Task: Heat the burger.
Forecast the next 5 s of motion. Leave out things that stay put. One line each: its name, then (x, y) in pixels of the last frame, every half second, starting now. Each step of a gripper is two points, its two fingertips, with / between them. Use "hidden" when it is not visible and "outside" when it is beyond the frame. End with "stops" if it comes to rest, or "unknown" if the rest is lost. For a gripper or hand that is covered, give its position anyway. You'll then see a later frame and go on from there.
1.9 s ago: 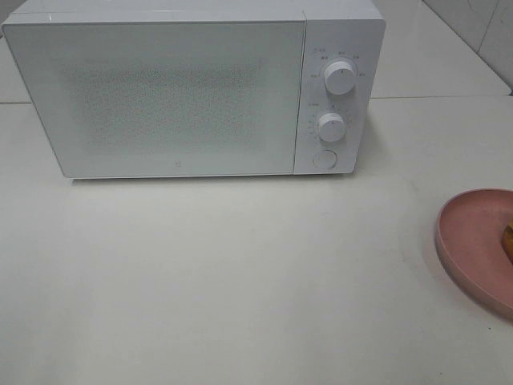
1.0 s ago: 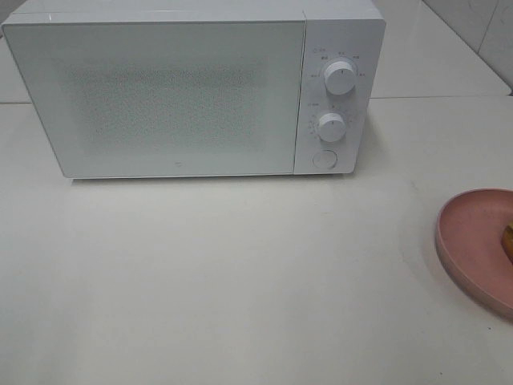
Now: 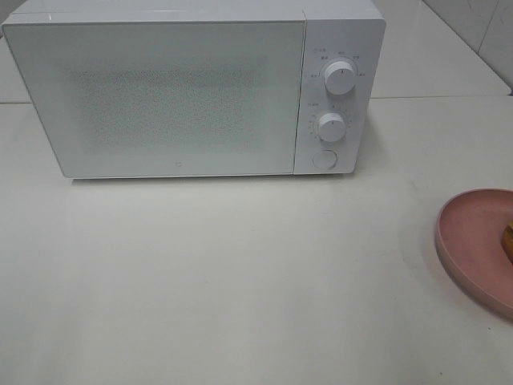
black robot gripper: outside outside outside outside (438, 126)/(443, 117) (389, 142)/(393, 133) (356, 171)/(360, 164) (363, 168)/(371, 164) (357, 184)/(358, 176) (345, 184)/(346, 178) (333, 176)/(334, 169)

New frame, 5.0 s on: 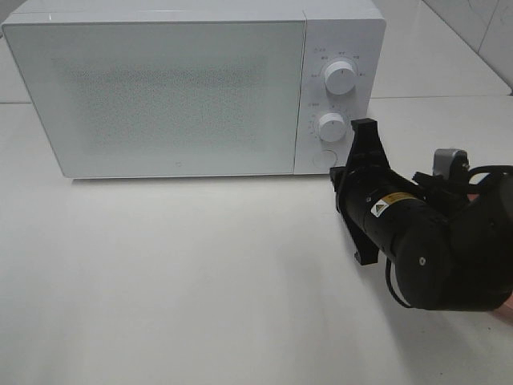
white microwave door: (164, 99) (164, 99) (164, 99) (164, 99) (164, 99) (164, 99) (159, 114) (134, 145) (84, 182) (52, 201) (51, 201)
black robot gripper: (333, 176)/(334, 169) (329, 173)/(330, 167) (329, 168)/(330, 162) (325, 163)/(326, 158) (322, 162)/(323, 156) (322, 160)/(323, 155) (321, 160)/(322, 154) (321, 160)/(321, 154) (328, 167)/(329, 161) (342, 189)/(347, 183) (351, 221)/(367, 217)

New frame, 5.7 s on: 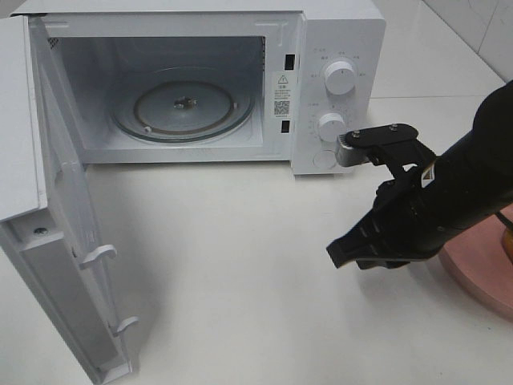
black robot gripper: (365, 265)/(394, 263) (395, 258)/(436, 246) (418, 253)/(471, 232) (414, 253)/(486, 233) (429, 256)/(503, 244) (417, 264)/(486, 254) (420, 265)/(472, 255) (439, 263)/(453, 255) (451, 270)/(464, 261) (463, 276)/(476, 268) (468, 281)/(480, 272)

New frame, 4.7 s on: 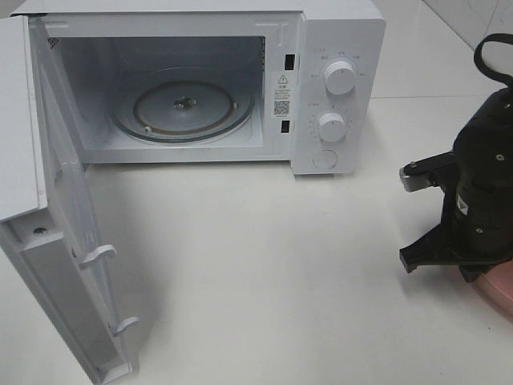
pink plate: (511, 260) (511, 258) (511, 257) hidden hidden (501, 249) (477, 239) (433, 222) (383, 207) (335, 219) (291, 226)
burger: hidden hidden hidden hidden hidden (511, 215) (492, 203) (445, 181) (383, 162) (323, 172) (270, 181)
black robot gripper: (468, 279)/(480, 270) (467, 283)/(479, 273) (467, 288)/(479, 278) (469, 298)/(479, 288) (472, 309)/(479, 298) (474, 290)/(478, 278) (464, 266)/(467, 254) (436, 254)/(438, 242) (396, 246)/(398, 234) (357, 259)/(358, 247) (324, 265)/(326, 253)

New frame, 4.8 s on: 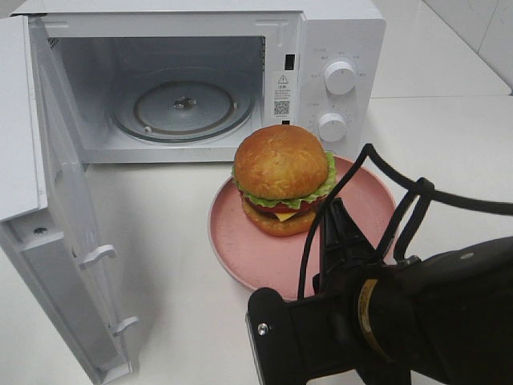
pink plate: (302, 228) (285, 220) (274, 212) (264, 203) (253, 184) (239, 166) (219, 154) (195, 152) (183, 140) (172, 124) (165, 116)
burger: (283, 180) (264, 177) (254, 171) (243, 164) (234, 143) (223, 123) (206, 111) (181, 113) (171, 104) (161, 86) (156, 79)
black robot gripper: (330, 269)/(332, 257) (322, 257)/(323, 245) (318, 244)/(320, 233) (315, 232)/(317, 221) (304, 213)/(307, 202) (288, 193)/(291, 182) (261, 180)/(263, 169) (230, 178)/(232, 167) (212, 165)/(215, 155) (197, 147)/(199, 138) (187, 137)/(188, 129)

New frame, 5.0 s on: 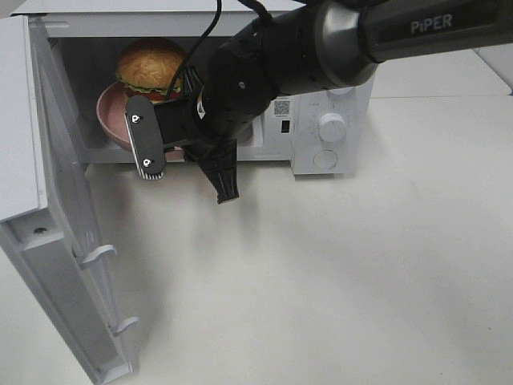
pink plate: (165, 117) (166, 102) (165, 98) (167, 100) (173, 103) stops
burger: (155, 80) (160, 68) (158, 65) (159, 68) (164, 73) stops
black robot gripper: (187, 139)/(188, 130) (183, 124)/(185, 115) (179, 119)/(181, 111) (178, 121)/(180, 113) (183, 124)/(184, 115) (184, 138)/(186, 109) (194, 148)/(195, 90) (212, 160)/(212, 83) (234, 175)/(238, 88) (285, 201)/(302, 148) (358, 229)/(393, 253)

